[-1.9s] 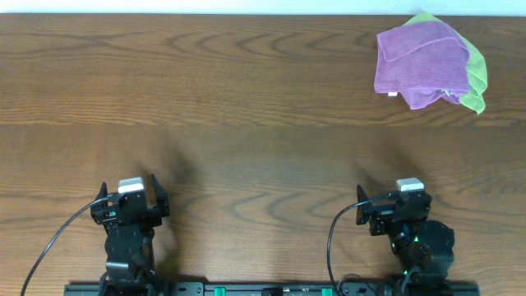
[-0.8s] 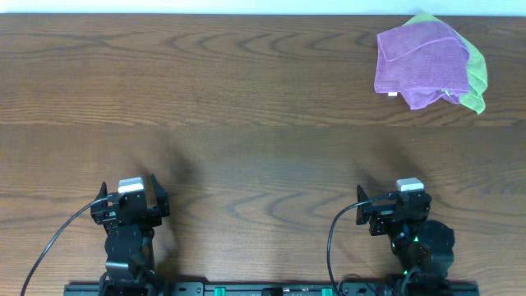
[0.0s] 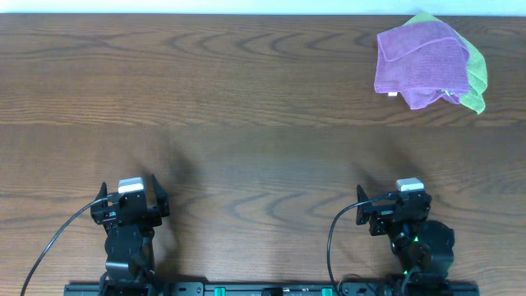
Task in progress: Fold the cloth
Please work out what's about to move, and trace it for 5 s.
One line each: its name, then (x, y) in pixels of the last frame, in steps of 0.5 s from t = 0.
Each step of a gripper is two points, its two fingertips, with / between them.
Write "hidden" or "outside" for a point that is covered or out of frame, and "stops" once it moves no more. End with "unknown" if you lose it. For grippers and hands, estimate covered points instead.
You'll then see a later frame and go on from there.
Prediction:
robot's right gripper: (359, 187)/(401, 182) (377, 169)/(425, 165) (395, 135)/(447, 135) (423, 98)/(476, 111) (429, 53)/(477, 70) (438, 62)/(484, 81) (434, 52)/(476, 71) (434, 23)/(470, 42) (420, 39)/(450, 57) (423, 47)/(449, 64) (429, 59)/(435, 63)

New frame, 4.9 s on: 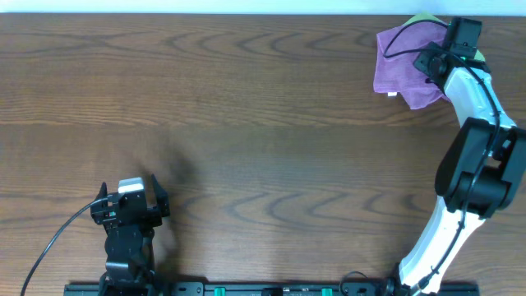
purple cloth: (420, 59) (420, 59) (366, 88) (311, 115) (263, 126) stops
robot's left gripper: (108, 184)/(152, 177) (108, 184)/(152, 177) (108, 184)/(152, 177) (108, 184)/(152, 177) (108, 184)/(152, 177) (108, 184)/(152, 177) (108, 184)/(152, 177) (108, 184)/(152, 177) (108, 184)/(152, 177) (109, 184)/(152, 177) (127, 179)/(170, 177)
robot's right gripper: (427, 58)/(437, 65) (439, 52)/(439, 52) (419, 60)/(419, 60) (305, 100)/(305, 100) (276, 118)/(312, 106) (269, 123)/(308, 115) (267, 162)/(302, 159) (262, 166)/(295, 171) (259, 159)/(290, 167) (258, 160)/(288, 168) (255, 158)/(282, 168)

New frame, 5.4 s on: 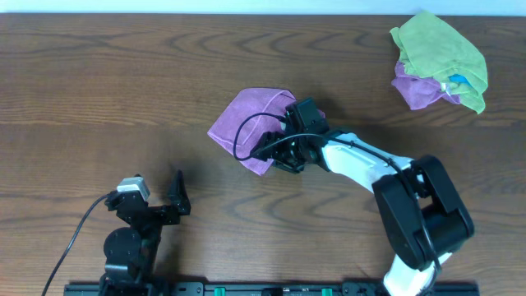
purple cloth: (260, 127) (263, 130) (266, 132) stops
robot's left gripper: (141, 175)/(179, 172) (149, 171)/(179, 167) (180, 149)/(202, 135) (223, 146)/(238, 125) (248, 162)/(264, 138) (252, 160)/(265, 133) (257, 158)/(266, 137) (257, 151)/(259, 148) (254, 159)/(259, 150) stops
robot's right gripper: (251, 154)/(271, 163) (263, 162)/(263, 162) (281, 158)/(281, 158) (283, 163)/(283, 163) stops

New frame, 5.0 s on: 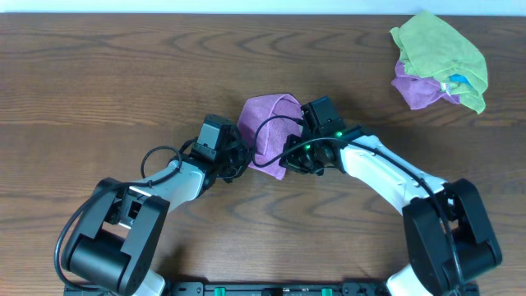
purple cloth: (269, 134) (272, 134) (280, 133) (283, 130) (281, 116) (280, 80) (271, 53) (271, 83) (274, 126) (274, 138) (273, 143)
robot's left gripper: (252, 156)/(256, 150) (254, 146)/(254, 146) (226, 123)/(226, 122) (222, 112)/(223, 111) (215, 76)/(215, 76) (207, 55)/(207, 54) (198, 43)/(198, 43) (210, 99)/(211, 98) (211, 140)/(212, 139) (212, 162)/(212, 161) (205, 171)/(213, 165)
robot's right gripper: (280, 163)/(280, 163) (280, 163)/(280, 163) (301, 162)/(301, 162) (308, 149)/(308, 149) (305, 106)/(305, 106) (314, 57)/(314, 57) (302, 34)/(302, 34) (309, 92)/(309, 92) (304, 150)/(304, 150) (303, 166)/(315, 165) (293, 144)/(320, 142)

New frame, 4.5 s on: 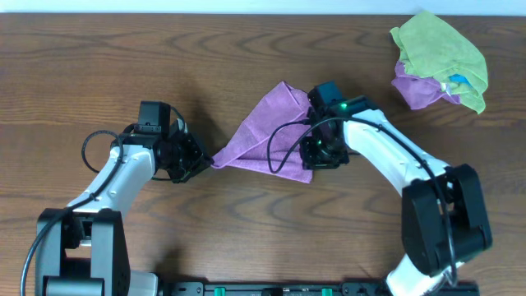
robot's left gripper: (212, 162)/(212, 161) (205, 171)/(213, 165) (200, 158)/(212, 147) (208, 140)/(223, 128) (229, 134)/(246, 121) (241, 131)/(257, 116) (243, 136)/(259, 121) (238, 137)/(253, 123) (232, 122)/(245, 109) (218, 107)/(229, 93) (190, 117)/(201, 101)
robot's right gripper: (303, 166)/(315, 165) (293, 144)/(320, 142) (282, 132)/(303, 132) (293, 123)/(312, 124) (301, 118)/(317, 119) (305, 122)/(319, 124) (306, 122)/(320, 123) (316, 122)/(330, 124) (319, 121)/(333, 123) (294, 107)/(310, 110) (284, 113)/(298, 116)

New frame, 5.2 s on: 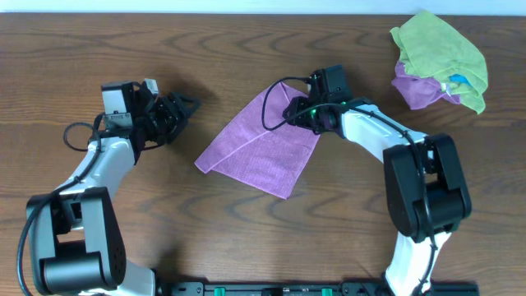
purple cloth: (265, 143) (265, 143) (264, 143) (263, 142) (260, 139) (258, 137) (255, 134) (252, 129) stops
robot's left gripper: (186, 120)/(196, 104) (179, 120)/(190, 104) (175, 120)/(185, 103) (161, 126)/(170, 108) (158, 128)/(169, 111) (160, 132)/(170, 115) (159, 132)/(170, 115) (160, 133)/(171, 116) (161, 148)/(171, 130) (171, 161)/(184, 144) (172, 158)/(188, 139)
robot's right gripper: (284, 114)/(297, 118) (284, 112)/(295, 116) (284, 114)/(284, 114) (267, 99)/(267, 99) (246, 76)/(246, 76) (220, 74)/(220, 74) (214, 64)/(217, 64) (202, 72)/(234, 75) (232, 82)/(269, 84) (255, 112)/(292, 112) (279, 140)/(311, 142)

